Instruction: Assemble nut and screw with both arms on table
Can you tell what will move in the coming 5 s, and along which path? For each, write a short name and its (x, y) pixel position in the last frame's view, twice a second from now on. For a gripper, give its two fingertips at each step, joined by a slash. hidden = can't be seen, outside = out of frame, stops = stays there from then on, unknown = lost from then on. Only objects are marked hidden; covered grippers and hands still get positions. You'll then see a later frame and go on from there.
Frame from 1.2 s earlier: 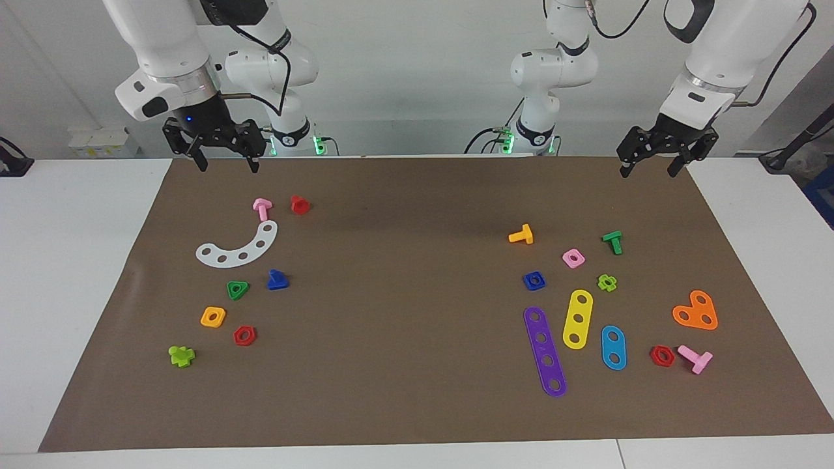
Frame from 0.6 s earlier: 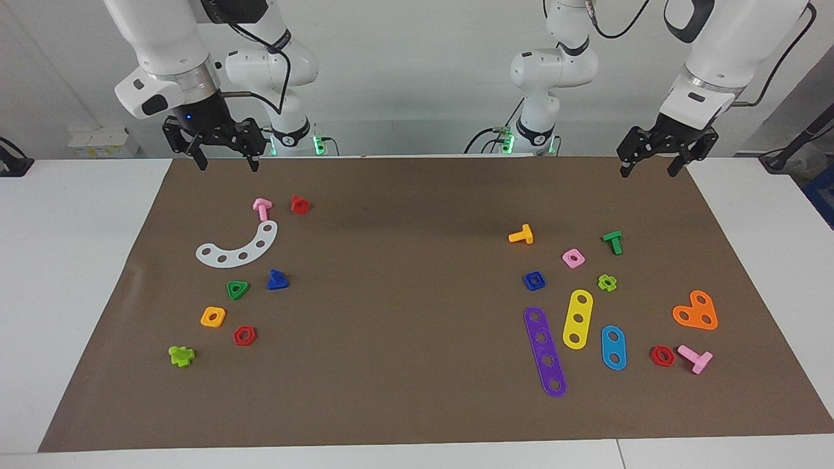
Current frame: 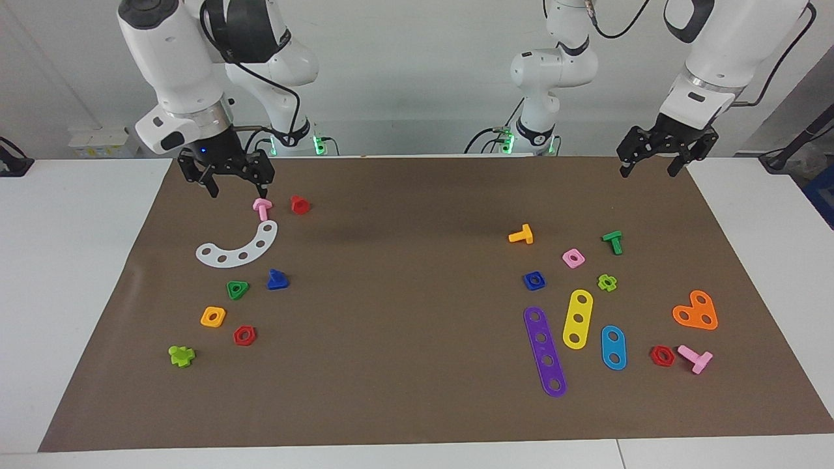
blue triangular-head screw: (278, 280) (278, 280) (278, 280) (278, 280) (305, 279) (369, 272) (404, 284) stops
blue square nut: (533, 280) (533, 280) (533, 280) (533, 280) (533, 280) (533, 280) (533, 280) (533, 280) (532, 282) (515, 282) (464, 277)
robot's left gripper: (628, 173)/(672, 172) (628, 173)/(672, 172) (625, 169)/(669, 168) (622, 170)/(666, 169) (586, 207)/(627, 206) (552, 260)/(586, 254) (531, 282)/(560, 275) (520, 282)/(544, 276) (522, 282)/(538, 278) (501, 283)/(518, 281) (428, 269)/(446, 270)
robot's right gripper: (215, 189)/(261, 191) (231, 236)/(272, 237) (245, 268)/(281, 268) (262, 277)/(285, 277) (288, 278)/(296, 278) (366, 268)/(373, 267) (398, 277)/(410, 277) (359, 264)/(398, 267) (290, 238)/(331, 245) (230, 223)/(271, 231) (181, 201)/(225, 209)

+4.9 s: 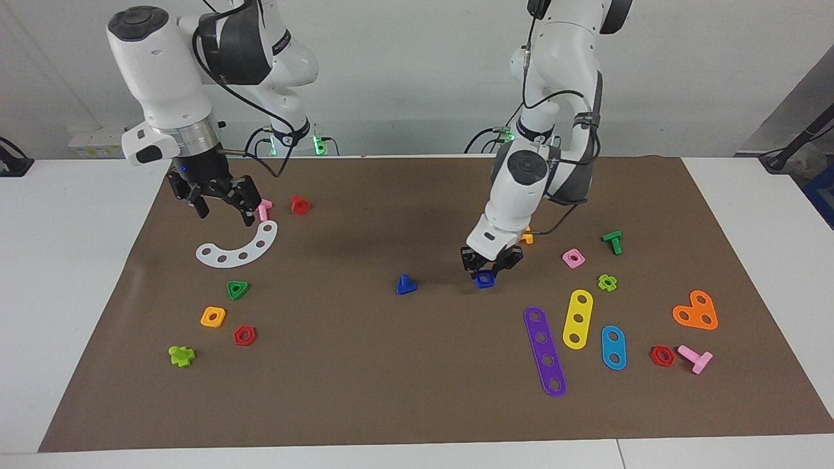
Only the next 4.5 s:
blue square nut: (483, 279) (414, 272) (409, 274) (405, 276) stops
robot's left gripper: (444, 270)/(462, 271) (404, 271)/(422, 271) (398, 273)/(416, 273) (394, 273)/(411, 273) (391, 276)/(413, 275) (418, 273)/(454, 268) (541, 239)/(581, 229) (619, 205)/(660, 196) (615, 191)/(657, 182) (616, 180)/(660, 174)
robot's right gripper: (191, 208)/(234, 216) (177, 183)/(223, 189) (187, 176)/(234, 180) (188, 176)/(235, 180) (190, 177)/(236, 182) (190, 177)/(236, 181) (190, 177)/(236, 181) (190, 177)/(236, 181) (194, 176)/(241, 180) (196, 175)/(244, 179)

